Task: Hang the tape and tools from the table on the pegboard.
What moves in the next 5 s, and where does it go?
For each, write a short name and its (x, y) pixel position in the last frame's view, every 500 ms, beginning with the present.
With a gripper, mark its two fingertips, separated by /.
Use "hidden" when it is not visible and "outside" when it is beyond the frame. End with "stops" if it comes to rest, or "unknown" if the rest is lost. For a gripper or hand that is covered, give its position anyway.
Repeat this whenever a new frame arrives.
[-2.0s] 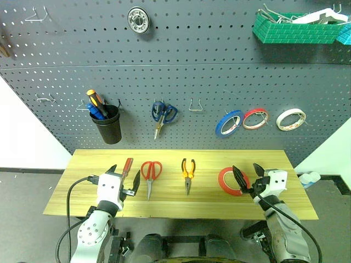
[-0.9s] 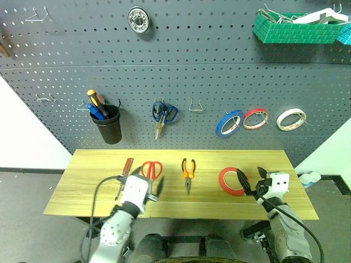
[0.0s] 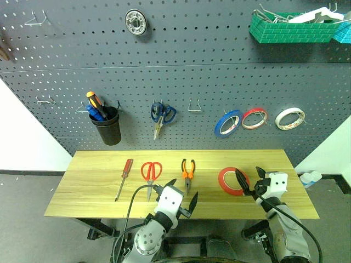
wide red tape roll: (234, 181) (234, 181) (233, 181) (228, 179) (228, 180) (229, 180) (229, 180) (226, 176) (224, 172) (226, 171) (226, 169)
orange and black pliers: (188, 175) (188, 175) (187, 175) (183, 174) (183, 175) (184, 175) (184, 175) (181, 172) (179, 169) (180, 167) (180, 165)
red-handled scissors: (151, 176) (151, 176) (150, 177) (146, 177) (146, 178) (147, 178) (147, 178) (143, 175) (140, 173) (141, 171) (140, 168)
left gripper: (177, 179)/(198, 191) (181, 192)/(201, 206) (162, 181)/(183, 194) (105, 155)/(127, 160) (172, 187)/(190, 200) (178, 191)/(196, 207) (167, 190)/(185, 204) (141, 180)/(157, 195) (136, 171)/(151, 185) (135, 173)/(151, 187) (136, 173)/(151, 188)
right gripper: (235, 168)/(256, 167) (235, 169)/(256, 167) (235, 170)/(256, 168) (237, 172)/(258, 169) (234, 170)/(254, 167) (233, 170)/(254, 167) (228, 182)/(248, 179) (221, 171)/(241, 167) (217, 153)/(237, 147) (212, 157)/(231, 150) (208, 167)/(224, 159)

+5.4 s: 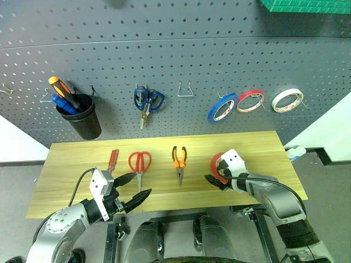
wide red tape roll: (225, 167) (226, 166) (226, 165) (226, 164) (229, 164) (227, 159) (237, 156) (250, 145) (255, 129) (251, 122) (247, 115)
orange and black pliers: (179, 163) (180, 162) (180, 161) (180, 161) (179, 161) (180, 161) (179, 163) (178, 169) (175, 170) stops
red-handled scissors: (140, 167) (140, 166) (140, 165) (140, 164) (139, 164) (140, 164) (140, 167) (140, 173) (138, 176) stops
left gripper: (137, 173)/(152, 189) (139, 171)/(153, 189) (140, 169)/(154, 188) (141, 167)/(155, 188) (142, 167)/(156, 189) (140, 164)/(154, 187) (138, 156)/(152, 177) (139, 148)/(152, 169) (140, 145)/(153, 164) (140, 147)/(153, 167) (141, 150)/(153, 170)
right gripper: (205, 175)/(219, 165) (205, 176)/(218, 166) (207, 177)/(218, 167) (209, 178)/(218, 167) (215, 175)/(219, 170) (217, 170)/(220, 166) (225, 164)/(228, 162) (234, 152)/(238, 150) (238, 137)/(242, 136) (235, 130)/(239, 128) (232, 123)/(236, 121)

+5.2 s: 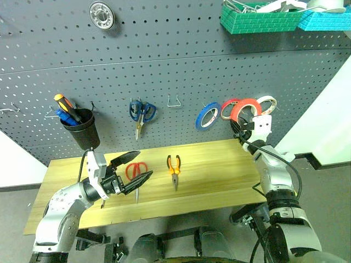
wide red tape roll: (246, 112) (240, 114) (241, 114) (247, 112) (253, 108) (259, 105) stops
orange and black pliers: (174, 170) (175, 170) (176, 170) (178, 167) (179, 164) (180, 161) stops
red-handled scissors: (137, 176) (138, 176) (138, 175) (140, 172) (140, 168) (141, 164) stops
left gripper: (141, 151)/(153, 171) (133, 155)/(147, 174) (124, 159)/(139, 178) (113, 163)/(128, 181) (102, 165)/(120, 182) (91, 172)/(111, 187) (90, 178)/(110, 195) (88, 185)/(109, 202) (89, 185)/(109, 202) (90, 184)/(111, 201) (92, 181)/(113, 198)
right gripper: (230, 120)/(235, 118) (214, 133)/(228, 129) (195, 148)/(211, 143) (182, 155)/(196, 148) (175, 158)/(188, 149) (168, 159)/(179, 149) (169, 158)/(180, 150) (171, 157)/(182, 151) (172, 161)/(182, 154) stops

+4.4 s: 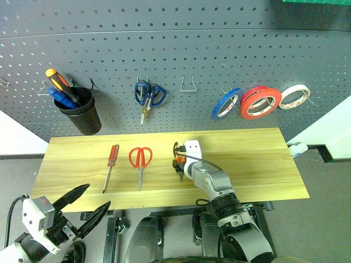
wide red tape roll: (261, 104) (261, 104) (258, 104) (259, 104) (261, 104) (260, 106) (249, 112) (236, 113) stops
orange and black pliers: (180, 159) (179, 159) (179, 159) (174, 157) (172, 152) (192, 154) (196, 151) (199, 135) (184, 104) (178, 77) (174, 72)
red-handled scissors: (140, 163) (140, 163) (140, 163) (140, 163) (140, 163) (140, 163) (140, 169) (135, 175) stops
left gripper: (90, 184)/(110, 201) (92, 182)/(113, 199) (94, 179)/(115, 196) (95, 177)/(116, 194) (100, 173)/(120, 190) (103, 165)/(122, 182) (110, 159)/(126, 175) (116, 155)/(129, 170) (117, 152)/(132, 167) (119, 150)/(133, 165) (118, 155)/(133, 170)
right gripper: (173, 162)/(182, 156) (172, 160)/(181, 154) (175, 161)/(180, 157) (171, 161)/(175, 156) (168, 155)/(174, 151) (186, 158)/(193, 155) (191, 155)/(199, 151) (193, 140)/(202, 136) (178, 112)/(188, 108) (170, 84)/(183, 80) (166, 78)/(179, 76)

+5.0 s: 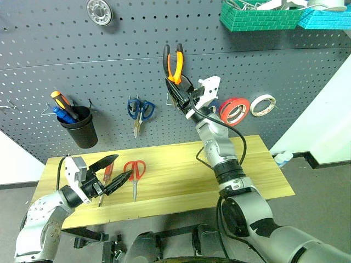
wide red tape roll: (235, 113) (235, 113) (234, 113) (236, 112) (239, 109) (239, 109) (239, 109) (238, 108) (243, 110) (242, 111) (236, 113)
orange and black pliers: (174, 72) (171, 67) (171, 65) (173, 66) (175, 65) (175, 76) (175, 91) (174, 90) (179, 90) (178, 92) (174, 95)
left gripper: (118, 155)/(133, 170) (118, 159)/(133, 174) (115, 163)/(131, 179) (114, 169)/(129, 185) (112, 170)/(127, 186) (112, 170)/(128, 187) (112, 170)/(128, 187) (112, 166)/(128, 182) (117, 159)/(132, 176) (125, 150)/(139, 165) (125, 152)/(141, 162)
right gripper: (166, 78)/(179, 76) (163, 73)/(177, 70) (163, 70)/(177, 67) (165, 70)/(179, 68) (166, 68)/(180, 67) (167, 80)/(180, 77) (159, 87)/(183, 79) (161, 86)/(183, 77) (168, 75)/(192, 66) (192, 117)/(209, 104) (208, 152)/(222, 135)

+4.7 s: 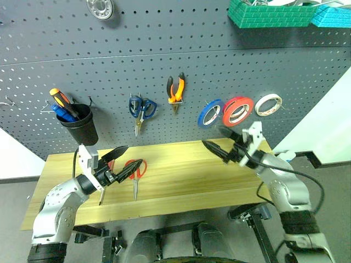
wide red tape roll: (238, 112) (235, 113) (231, 114) (233, 111) (245, 105) (251, 101) stops
orange and black pliers: (175, 94) (173, 95) (170, 97) (171, 93) (178, 83) (181, 78) stops
red-handled scissors: (135, 174) (134, 176) (133, 177) (133, 175) (135, 168) (136, 164) (136, 163) (135, 162) (135, 162) (136, 158) (135, 157)
left gripper: (128, 146)/(143, 159) (122, 156)/(139, 164) (116, 166)/(136, 169) (112, 177)/(134, 175) (115, 178)/(136, 176) (119, 175)/(139, 175) (123, 175)/(138, 175) (127, 173)/(136, 173) (130, 172)/(134, 172) (128, 168)/(133, 169) (126, 165)/(131, 168)
right gripper: (202, 141)/(219, 127) (213, 159)/(224, 141) (223, 177)/(229, 156) (227, 186)/(230, 162) (225, 183)/(229, 158) (226, 182)/(231, 158) (228, 182)/(232, 158) (230, 181)/(235, 157) (232, 180)/(236, 156) (231, 175)/(235, 152) (230, 172)/(234, 148)

